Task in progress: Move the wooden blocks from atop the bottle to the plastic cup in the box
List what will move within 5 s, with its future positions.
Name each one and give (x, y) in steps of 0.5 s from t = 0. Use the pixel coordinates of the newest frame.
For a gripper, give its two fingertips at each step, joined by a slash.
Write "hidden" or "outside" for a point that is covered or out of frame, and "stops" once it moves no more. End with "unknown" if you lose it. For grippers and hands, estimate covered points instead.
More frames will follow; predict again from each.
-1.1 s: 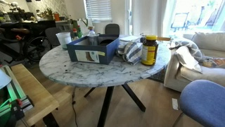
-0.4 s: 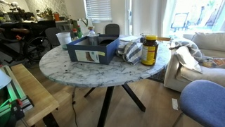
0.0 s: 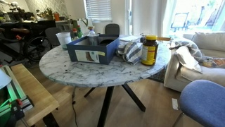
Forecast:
small wooden block: (90, 28) (90, 28) (90, 28) (90, 28) (90, 28) (90, 28) (90, 28) (90, 28) (90, 28) (91, 26) (92, 24)
gripper: outside (78, 9)/(71, 9) (84, 26)/(79, 26) (84, 25)/(79, 24) (89, 22)/(86, 20) (88, 21)/(88, 19) (87, 21)/(89, 19) (86, 24)/(91, 21) (88, 28)/(95, 26) (92, 30)/(95, 29) (90, 28)/(92, 28)

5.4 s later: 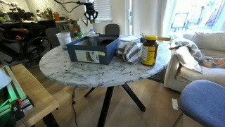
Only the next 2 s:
small wooden block: (92, 22) (93, 25) (89, 30) (94, 30) (91, 33)
gripper: (91, 23)/(94, 23) (92, 26)/(95, 26) (88, 32)/(91, 32) (93, 31)/(96, 31) (90, 34)/(92, 34)

